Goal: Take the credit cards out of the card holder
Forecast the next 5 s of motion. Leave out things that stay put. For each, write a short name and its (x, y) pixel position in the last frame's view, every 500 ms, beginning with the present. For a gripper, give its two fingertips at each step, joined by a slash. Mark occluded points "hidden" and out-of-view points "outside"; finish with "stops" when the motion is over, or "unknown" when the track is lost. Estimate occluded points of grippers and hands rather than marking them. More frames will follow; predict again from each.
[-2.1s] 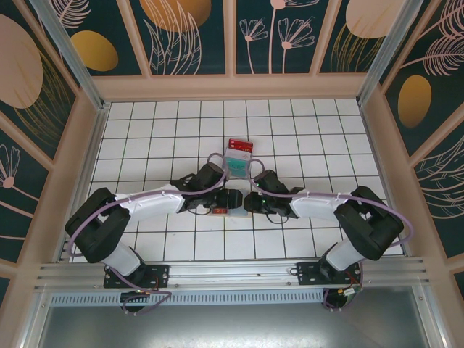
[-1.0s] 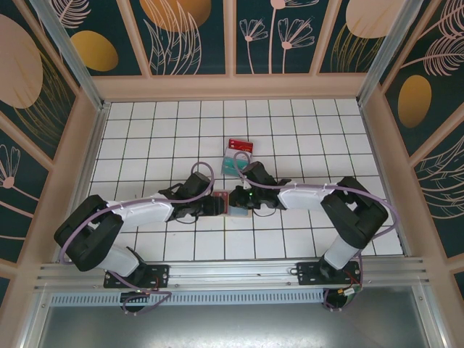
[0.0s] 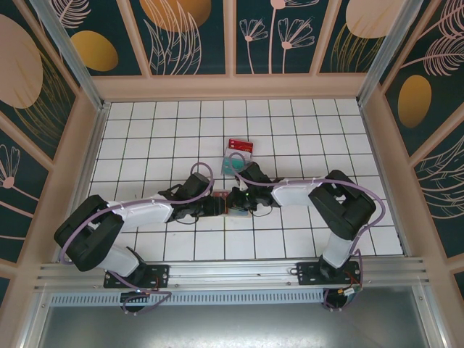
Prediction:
red credit card: (221, 202) (223, 202) (227, 202) (228, 202) (233, 200) (246, 186) (243, 149) hidden hidden hidden (241, 147)
robot's left gripper: (214, 207)/(225, 206) (214, 207)/(224, 206) (214, 207)/(224, 206) (214, 207)/(223, 206) (214, 207)/(223, 206) (213, 207)/(223, 206) (202, 199)/(223, 196) (195, 197)/(218, 193) stops
robot's right gripper: (226, 204)/(227, 204) (229, 203)/(229, 203) (232, 203)/(234, 203) (231, 203)/(232, 203) (239, 203)/(239, 203) (250, 186)/(250, 186) (251, 155)/(251, 155) (245, 144)/(246, 144) (242, 147)/(242, 146) (243, 144)/(246, 139) (247, 138)/(251, 133)

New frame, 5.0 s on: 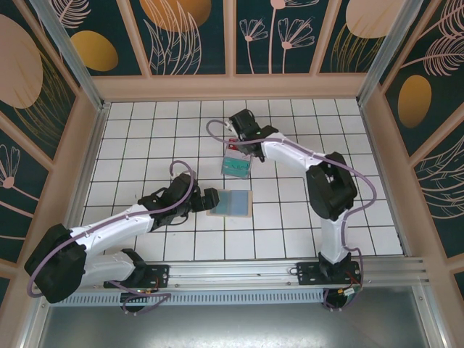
robot's left gripper: (193, 199)/(216, 194) (204, 201)/(221, 199) (214, 206)/(229, 204) (213, 205)/(229, 203) (213, 204)/(228, 203) (222, 206)/(237, 206) (226, 200)/(241, 200) (212, 203)/(228, 203) (210, 203)/(226, 204) (209, 205)/(225, 206) (214, 205)/(229, 206)
robot's right gripper: (247, 138)/(251, 133) (251, 169)/(258, 168) (249, 203)/(254, 203) (246, 202)/(250, 202) (245, 203)/(249, 203) stops

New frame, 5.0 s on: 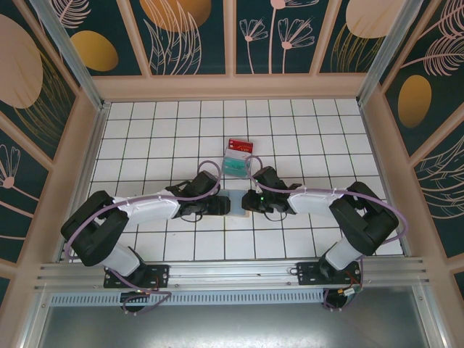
robot's left gripper: (214, 205)/(229, 206) (219, 205)/(234, 206) (233, 200)/(245, 201) (228, 198)/(237, 199) (212, 202)/(220, 202) (211, 205)/(219, 205) (212, 205)/(220, 205) stops
robot's right gripper: (242, 203)/(246, 203) (242, 203)/(246, 203) (249, 195)/(253, 196) (250, 190)/(255, 190) (235, 193)/(239, 194) (226, 196)/(230, 196) (224, 202)/(227, 202) (226, 204)/(228, 204) (225, 204)/(227, 204) (227, 203)/(227, 203) (232, 201)/(233, 201)

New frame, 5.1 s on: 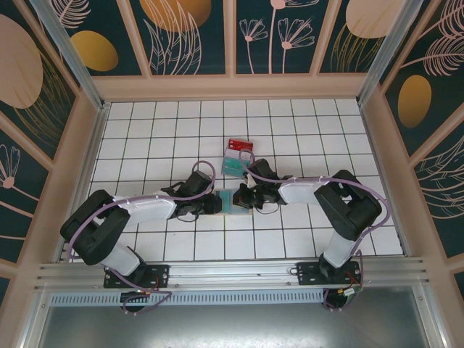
teal credit card: (223, 202) (223, 202) (223, 202) (225, 201) (231, 201) (237, 197) (248, 180) (244, 149) (237, 161) (236, 167) (235, 168)
robot's left gripper: (215, 205)/(222, 205) (215, 205)/(222, 205) (215, 205)/(222, 205) (215, 205)/(222, 205) (215, 205)/(222, 205) (215, 205)/(222, 205) (213, 197)/(226, 196) (197, 179)/(220, 175) (184, 187)/(207, 181) (180, 190)/(203, 183) (179, 190)/(202, 184)
robot's right gripper: (232, 201)/(233, 201) (227, 200)/(229, 201) (227, 202)/(230, 202) (227, 202)/(227, 202) (231, 201)/(231, 201) (242, 199)/(242, 199) (251, 181)/(251, 181) (250, 152)/(250, 151) (242, 160)/(242, 160) (240, 165)/(240, 164) (243, 161)/(245, 156)

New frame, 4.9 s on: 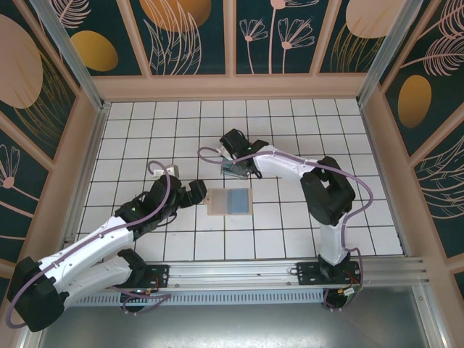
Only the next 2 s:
robot's left gripper: (180, 190)/(202, 184) (176, 190)/(199, 183) (143, 181)/(169, 169) (114, 173)/(138, 161) (112, 160)/(136, 149)
robot's right gripper: (242, 162)/(245, 157) (250, 153)/(254, 148) (298, 152)/(325, 154) (324, 156)/(350, 164) (322, 153)/(347, 160)

